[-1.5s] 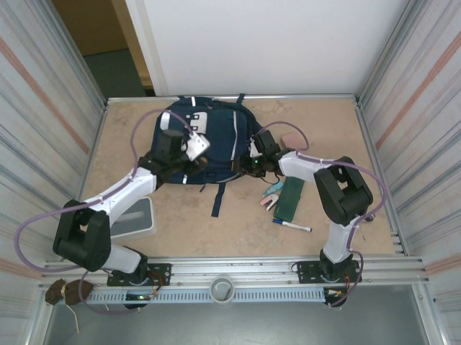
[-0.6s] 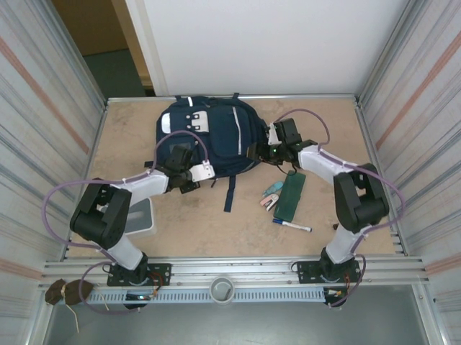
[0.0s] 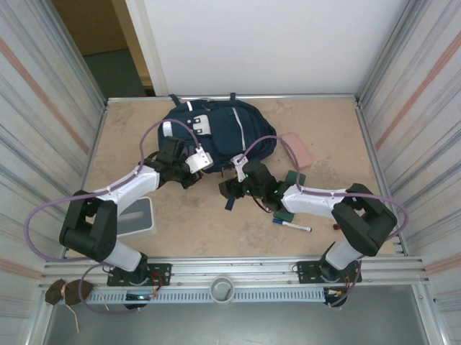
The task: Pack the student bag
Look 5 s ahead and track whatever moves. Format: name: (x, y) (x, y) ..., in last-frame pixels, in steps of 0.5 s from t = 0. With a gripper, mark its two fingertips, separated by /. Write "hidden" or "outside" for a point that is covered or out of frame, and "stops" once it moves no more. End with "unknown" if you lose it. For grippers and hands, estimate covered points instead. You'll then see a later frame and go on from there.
navy blue backpack: (215, 137) (216, 137) (216, 137) (216, 137) (215, 137) (213, 139) (210, 141) (204, 142) (199, 145) (195, 146) (192, 147)
robot's left gripper: (202, 172)/(202, 173) (203, 170)/(203, 171) (203, 170)/(203, 171) (202, 170)/(202, 171) (195, 170)/(195, 171) (214, 164)/(219, 181) (227, 168)/(228, 172) (207, 171)/(207, 172) (225, 169)/(228, 184) (232, 175)/(232, 176) (202, 173)/(205, 178)
robot's right gripper: (221, 183)/(234, 177) (220, 179)/(231, 173) (220, 173)/(226, 170) (227, 172)/(228, 172) (251, 171)/(252, 170) (247, 176)/(247, 175) (243, 176)/(243, 176) (259, 171)/(259, 171) (247, 174)/(247, 174) (249, 174)/(249, 174) (249, 167)/(249, 167)

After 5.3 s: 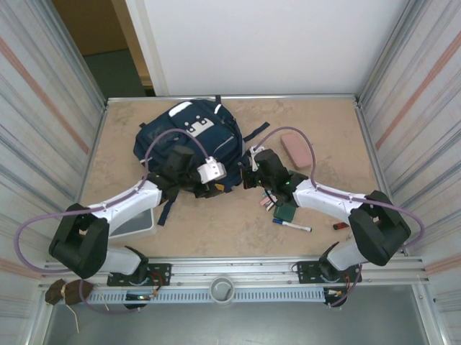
navy blue backpack: (189, 148) (189, 151) (188, 154) (187, 156) (188, 157) (191, 158) (194, 158) (197, 158) (200, 156) (203, 149) (195, 143)
robot's left gripper: (217, 172)/(222, 186) (230, 172)/(230, 173) (205, 175)/(206, 176) (213, 169)/(218, 181) (227, 173)/(227, 174) (211, 174)/(211, 175) (221, 182)/(221, 183) (235, 184)/(236, 186) (229, 184)/(229, 186) (211, 169)/(213, 171) (151, 147)/(167, 144)
robot's right gripper: (244, 170)/(244, 170) (244, 171)/(244, 171) (245, 164)/(245, 164) (241, 166)/(241, 166) (242, 166)/(242, 166) (245, 151)/(245, 151) (254, 142)/(265, 147) (244, 151)/(245, 152) (245, 156)/(247, 156) (245, 154)/(247, 154) (205, 175)/(212, 176)

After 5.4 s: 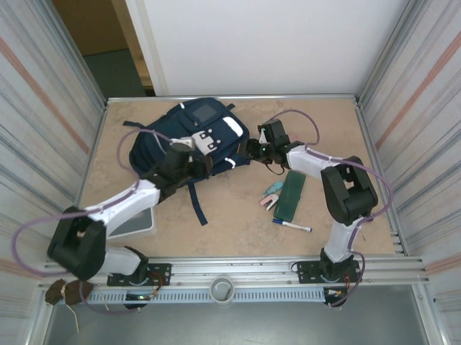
navy blue backpack: (189, 142) (190, 142) (191, 143) (191, 143) (191, 143) (192, 143) (196, 141) (200, 140) (200, 142) (201, 144) (207, 142)
robot's left gripper: (190, 161)/(207, 161) (205, 159)/(218, 159) (203, 164)/(215, 165) (203, 164)/(209, 165) (205, 165)/(206, 165) (199, 160)/(200, 160) (178, 155)/(179, 155) (190, 149)/(191, 149) (202, 151)/(202, 151) (203, 155)/(204, 155) (178, 150)/(179, 150)
robot's right gripper: (240, 151)/(251, 154) (243, 160)/(244, 160) (240, 167)/(240, 167) (240, 167)/(240, 167) (241, 167)/(241, 167) (247, 164)/(247, 164) (252, 152)/(252, 152) (255, 145)/(265, 147) (228, 145)/(240, 151) (233, 148)/(234, 149) (236, 143)/(236, 143)

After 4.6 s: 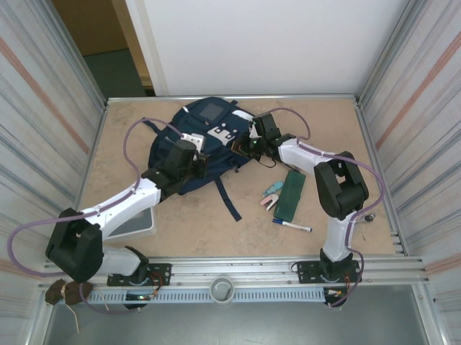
robot's left gripper: (201, 156)/(201, 156) (182, 151)/(183, 151) (206, 149)/(207, 150) (214, 154)/(215, 154) (216, 154)/(216, 154) (216, 154)/(216, 154) (215, 154)/(215, 154) (182, 157)/(183, 157) (201, 155)/(202, 156) (207, 157)/(207, 157) (204, 160)/(205, 160)
robot's right gripper: (234, 148)/(235, 148) (236, 141)/(236, 141) (237, 135)/(247, 140) (225, 150)/(236, 158) (225, 148)/(233, 154) (228, 148)/(236, 154) (223, 147)/(226, 149) (237, 144)/(237, 145) (241, 140)/(252, 147) (229, 151)/(241, 157) (242, 152)/(243, 152)

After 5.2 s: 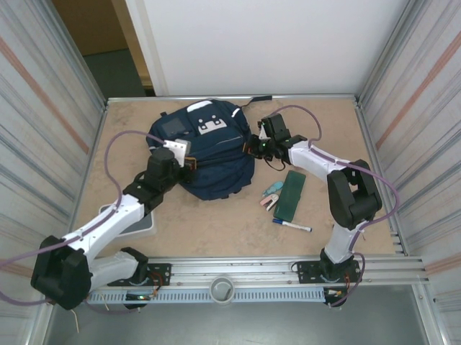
pink case: (296, 150) (296, 150) (296, 150) (296, 150) (296, 150) (296, 150) (296, 150) (296, 150) (296, 151) (297, 151) (285, 144)
robot's left gripper: (193, 160)/(193, 160) (183, 158)/(184, 158) (194, 158)/(195, 158) (195, 157)/(195, 157) (195, 157)/(195, 157) (168, 152)/(168, 152) (147, 151)/(159, 146) (215, 145)/(230, 157) (226, 157)/(227, 159) (217, 139)/(218, 139) (215, 136)/(216, 137)
robot's right gripper: (246, 149)/(247, 149) (244, 137)/(249, 139) (224, 156)/(242, 157) (216, 169)/(232, 154) (215, 166)/(216, 164) (216, 163)/(216, 162) (213, 166)/(220, 157) (271, 147)/(291, 148) (282, 155)/(305, 156) (291, 159)/(314, 157) (295, 160)/(311, 158)

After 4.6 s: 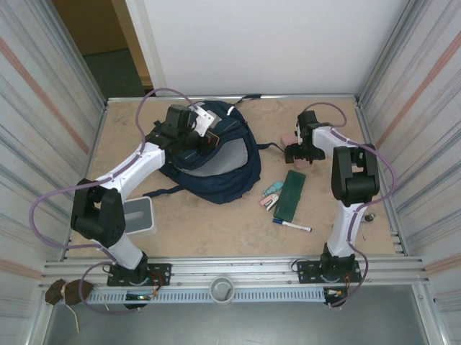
pink case: (297, 151) (282, 142) (244, 147) (231, 148) (218, 149) (210, 149) stops
dark green pencil case: (290, 196) (290, 196) (290, 196) (290, 196) (290, 196) (290, 196) (290, 197) (290, 197) (292, 198) (280, 187) (256, 167)
robot's left gripper: (218, 139)/(219, 140) (212, 132)/(213, 132) (207, 116)/(208, 116) (209, 107)/(209, 107) (208, 108)/(208, 108) (209, 113)/(210, 113) (209, 113)/(210, 113) (209, 114)/(210, 114) (209, 115)/(210, 115) (209, 115)/(210, 115) (210, 109)/(210, 109)
robot's right gripper: (292, 160)/(313, 157) (298, 158)/(314, 156) (246, 159)/(261, 153) (209, 151)/(224, 146) (247, 166)/(270, 164) (276, 198)/(302, 201) (277, 197)/(302, 202) (279, 206)/(304, 211) (277, 207)/(301, 213) (289, 203)/(304, 208) (249, 167)/(264, 164)

